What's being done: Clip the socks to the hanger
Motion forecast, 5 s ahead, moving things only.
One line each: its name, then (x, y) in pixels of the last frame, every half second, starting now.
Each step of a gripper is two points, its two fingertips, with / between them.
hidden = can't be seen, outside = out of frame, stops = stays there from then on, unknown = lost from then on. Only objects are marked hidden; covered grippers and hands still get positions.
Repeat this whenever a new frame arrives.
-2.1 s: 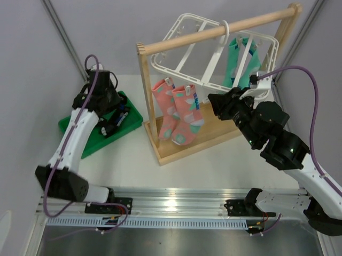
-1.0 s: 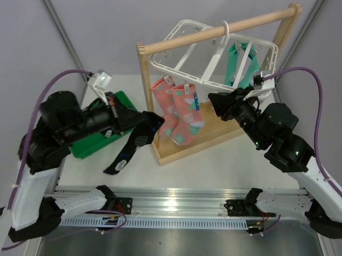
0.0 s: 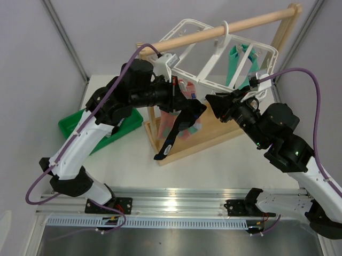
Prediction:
black patterned sock: (182, 125) (186, 126) (185, 125) (185, 125) (184, 124) (180, 123) (182, 120) (184, 119) (192, 124) (199, 123) (196, 123)
white clip hanger: (215, 58) (215, 58) (215, 57) (215, 57) (214, 56) (213, 55) (215, 55) (216, 55) (215, 52) (218, 52) (221, 52)
robot's left gripper: (190, 104)/(190, 104) (191, 104)/(191, 104) (191, 103)/(191, 103) (192, 103)/(192, 103) (192, 101)/(192, 101) (192, 101)/(192, 101) (189, 96)/(189, 96) (187, 96)/(188, 96) (171, 93)/(183, 97) (181, 103)/(195, 112) (196, 113)/(209, 124)
robot's right gripper: (208, 95)/(212, 94) (208, 95)/(212, 94) (207, 95)/(211, 94) (207, 95)/(211, 94) (205, 96)/(208, 94) (195, 106)/(213, 96) (223, 110)/(241, 100) (232, 106)/(251, 101) (218, 103)/(237, 99) (205, 98)/(223, 93) (194, 97)/(211, 91)

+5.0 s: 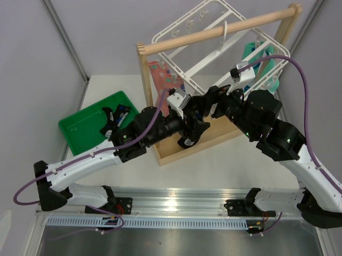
robot's left gripper: (196, 113)/(209, 124) (203, 101)/(216, 113) (208, 104)/(217, 112) (210, 104)/(220, 117) (214, 107)/(223, 119) (213, 102)/(223, 113) (212, 101)/(221, 111) (213, 102)/(220, 109) (214, 104)/(221, 112) (218, 110)/(219, 111) (216, 115)/(217, 117)
robot's right gripper: (194, 97)/(211, 91) (194, 95)/(211, 90) (193, 96)/(210, 90) (192, 96)/(209, 90) (192, 97)/(209, 90) (192, 97)/(208, 91) (191, 98)/(208, 91) (191, 98)/(207, 92) (191, 98)/(207, 92) (191, 98)/(207, 92) (212, 100)/(227, 93)

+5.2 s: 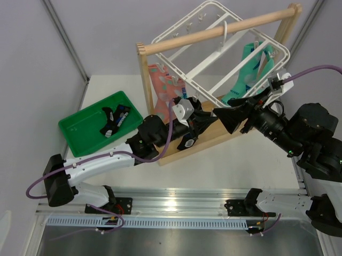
white clip hanger: (220, 53) (219, 54) (216, 54) (224, 55) (228, 55) (230, 55) (232, 55) (226, 55) (219, 55) stops
robot's left gripper: (216, 115)/(218, 117) (218, 116)/(219, 118) (220, 114)/(221, 116) (225, 113)/(226, 115) (226, 114)/(228, 116) (227, 113)/(228, 115) (225, 113)/(229, 120) (201, 111)/(215, 128) (170, 114)/(187, 123) (186, 120)/(197, 133) (209, 109)/(218, 127)
robot's right gripper: (214, 108)/(227, 101) (214, 117)/(226, 112) (219, 113)/(232, 111) (218, 110)/(231, 108) (221, 107)/(233, 106) (222, 106)/(231, 105) (223, 106)/(229, 105) (231, 105)/(236, 106) (231, 107)/(236, 109) (218, 110)/(223, 111) (220, 110)/(224, 110)

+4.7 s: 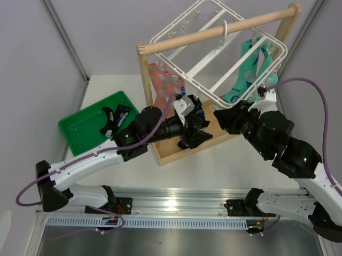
black patterned sock: (195, 122) (194, 120) (200, 116) (194, 119) (198, 119) (195, 119) (192, 119) (192, 116) (192, 119) (190, 120) (194, 117)
white clip hanger: (219, 51) (221, 55) (221, 56) (222, 57) (223, 57) (226, 57) (227, 57) (227, 57) (228, 57) (228, 58) (232, 56)
robot's left gripper: (203, 120)/(212, 135) (210, 103)/(220, 123) (214, 99)/(223, 121) (216, 98)/(224, 120) (219, 100)/(226, 121) (221, 100)/(228, 117) (222, 101)/(227, 110) (221, 106)/(222, 109) (222, 110)/(224, 113) (222, 113)/(224, 115) (223, 113)/(225, 116)
robot's right gripper: (217, 111)/(221, 111) (222, 108)/(227, 109) (223, 107)/(228, 107) (223, 105)/(230, 106) (222, 105)/(230, 106) (217, 103)/(226, 104) (216, 103)/(225, 103) (219, 102)/(228, 102) (213, 103)/(224, 101) (215, 106)/(227, 102) (213, 106)/(225, 102)

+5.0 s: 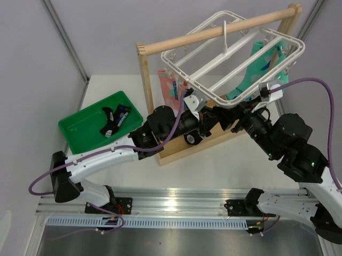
black patterned sock: (114, 121) (114, 121) (114, 121) (114, 121) (114, 121) (114, 121) (114, 121) (114, 120) (115, 120) (114, 117) (119, 107)
white clip hanger: (232, 57) (232, 56) (231, 56) (230, 56) (230, 56) (229, 57) (226, 58) stops
robot's left gripper: (223, 113)/(225, 116) (223, 113)/(225, 116) (223, 114)/(225, 116) (201, 116)/(216, 130) (137, 128)/(156, 130) (110, 134)/(128, 126) (117, 109)/(130, 105) (117, 114)/(130, 111) (120, 119)/(127, 118) (120, 117)/(120, 117) (114, 95)/(114, 95)
robot's right gripper: (213, 106)/(225, 102) (212, 106)/(223, 103) (216, 105)/(221, 104) (217, 103)/(221, 102) (217, 103)/(222, 102) (218, 104)/(223, 103) stops

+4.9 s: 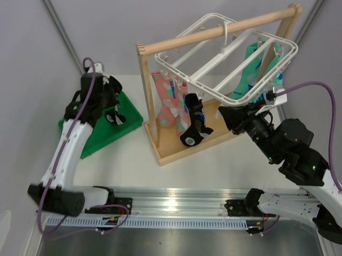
black patterned sock: (114, 104) (133, 116) (182, 144) (198, 139) (200, 132) (202, 131) (203, 129) (204, 132) (205, 132) (211, 135) (212, 137)
robot's left gripper: (115, 97)/(115, 97) (131, 108)/(131, 108) (187, 135)/(187, 135) (198, 136)/(198, 136) (201, 128)/(201, 128) (203, 128)/(203, 128) (204, 127)/(204, 127) (207, 122)/(207, 122) (208, 124)/(208, 124) (196, 116)/(212, 132) (129, 116)/(149, 124)
robot's right gripper: (220, 106)/(224, 105) (222, 105)/(226, 104) (220, 104)/(224, 103) (218, 103)/(222, 102) (218, 103)/(223, 102) (217, 103)/(222, 102) (217, 103)/(221, 102) (218, 103)/(222, 102) (214, 103)/(231, 101) (224, 105)/(245, 102) (261, 116)/(283, 116)

